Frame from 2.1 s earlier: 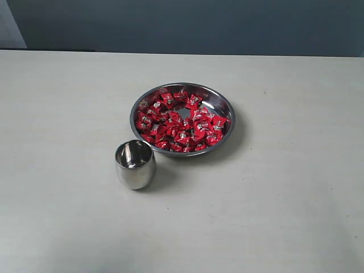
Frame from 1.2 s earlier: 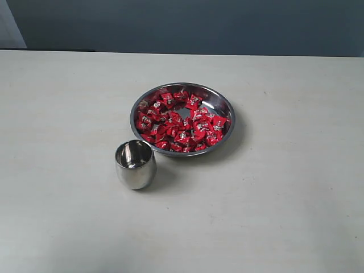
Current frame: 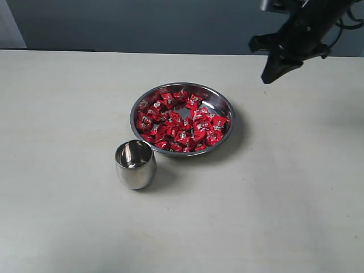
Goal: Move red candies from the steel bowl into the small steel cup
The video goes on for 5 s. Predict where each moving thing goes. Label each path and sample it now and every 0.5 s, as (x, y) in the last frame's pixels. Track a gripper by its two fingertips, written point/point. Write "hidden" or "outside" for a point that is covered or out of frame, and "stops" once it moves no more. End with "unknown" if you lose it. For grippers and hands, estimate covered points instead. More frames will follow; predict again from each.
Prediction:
robot's right gripper: (259, 78)/(259, 78) (182, 87)/(191, 79) (178, 99)/(186, 94) (181, 133)/(195, 124) (181, 140)/(196, 133) (181, 141)/(196, 133) (181, 140)/(195, 132) (181, 139)/(195, 131) (194, 124)/(208, 114) (165, 106)/(182, 100) (169, 121)/(183, 115)

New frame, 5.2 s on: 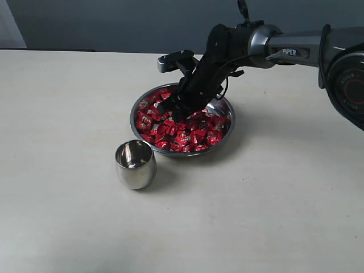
red wrapped candy: (185, 121) hidden (143, 150) hidden hidden hidden hidden hidden hidden hidden hidden
red wrapped candy: (183, 138) (183, 138) (183, 138) (183, 138) (183, 138) (183, 139) (181, 139) (177, 134) (155, 119) (139, 128) (139, 153)
red wrapped candy: (173, 131) (173, 131) (173, 131) (173, 131) (173, 131) (173, 131) hidden hidden (180, 135) stops
robot's right gripper: (173, 119)/(178, 117) (150, 108)/(155, 107) (124, 151)/(129, 146) (123, 152)/(136, 140) (169, 122)/(181, 110) (176, 134)/(192, 120) (179, 146)/(194, 132) (187, 140)/(188, 140) (164, 109)/(164, 109) (127, 131)/(127, 131) (124, 137)/(138, 124)

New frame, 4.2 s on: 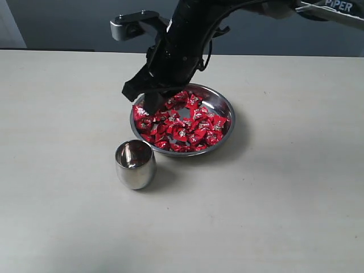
red wrapped candy: (139, 113) (139, 138) (139, 163) stops
red wrapped candy: (180, 135) (180, 135) (180, 135) (180, 134) (180, 134) (180, 134) (177, 131) (170, 122) (148, 116) (141, 148) (136, 162)
robot's right gripper: (143, 111)/(144, 111) (130, 133)/(130, 133) (146, 121)/(159, 108) (168, 123)/(181, 113) (161, 135)/(175, 126) (164, 135)/(180, 124) (175, 137)/(182, 132) (176, 125)/(179, 123) (142, 119)/(145, 117) (118, 153)/(125, 148) (148, 134)/(163, 121)

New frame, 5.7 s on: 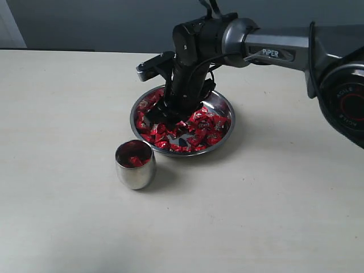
red wrapped candy: (173, 130) (168, 128) (144, 132) (125, 141) (139, 159) (138, 159) stops
red wrapped candy: (186, 124) (186, 124) (186, 124) (186, 124) (186, 124) (186, 124) (186, 124) (186, 125) (171, 129) (138, 135) (137, 150)
robot's right gripper: (165, 130)/(180, 121) (173, 130)/(173, 130) (157, 112)/(157, 112) (124, 138)/(124, 138) (125, 147)/(140, 136) (180, 116)/(194, 107) (179, 132)/(195, 122) (173, 129)/(189, 120) (181, 128)/(182, 127) (142, 127)/(142, 127) (125, 152)/(139, 140)

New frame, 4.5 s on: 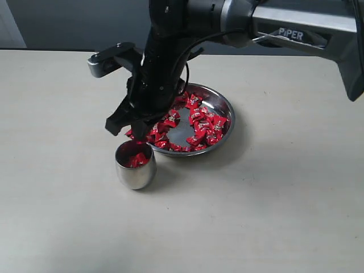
red wrapped candy: (135, 136) (137, 151) (138, 160) stops
red wrapped candy: (172, 118) (172, 118) (172, 118) (172, 119) (170, 122) (168, 118) (155, 118) (138, 138) (133, 159) (130, 162) (130, 162)
robot's right gripper: (137, 132)/(137, 132) (125, 153)/(139, 140) (144, 105)/(160, 97) (160, 118)/(176, 112) (159, 122)/(174, 117) (168, 120)/(168, 120) (165, 105)/(165, 105) (123, 143)/(123, 143) (122, 162)/(137, 149) (162, 106)/(180, 96) (183, 112)/(200, 104)

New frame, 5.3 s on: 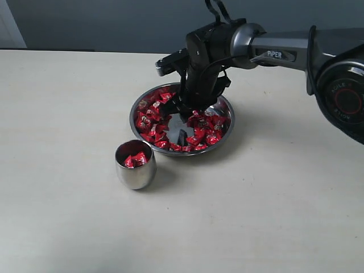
red wrapped candy: (196, 117) (189, 117) (191, 115) (191, 116) (191, 117) hidden (172, 106) hidden hidden (125, 161) (124, 157)
robot's right gripper: (181, 121)/(197, 113) (191, 115)/(191, 115) (182, 108)/(194, 102) (180, 112)/(195, 104) (182, 120)/(196, 112) (187, 121)/(194, 117) (166, 108)/(175, 104) (127, 143)/(136, 136) (121, 165)/(130, 156) (121, 163)/(133, 149) (185, 89)/(198, 81)

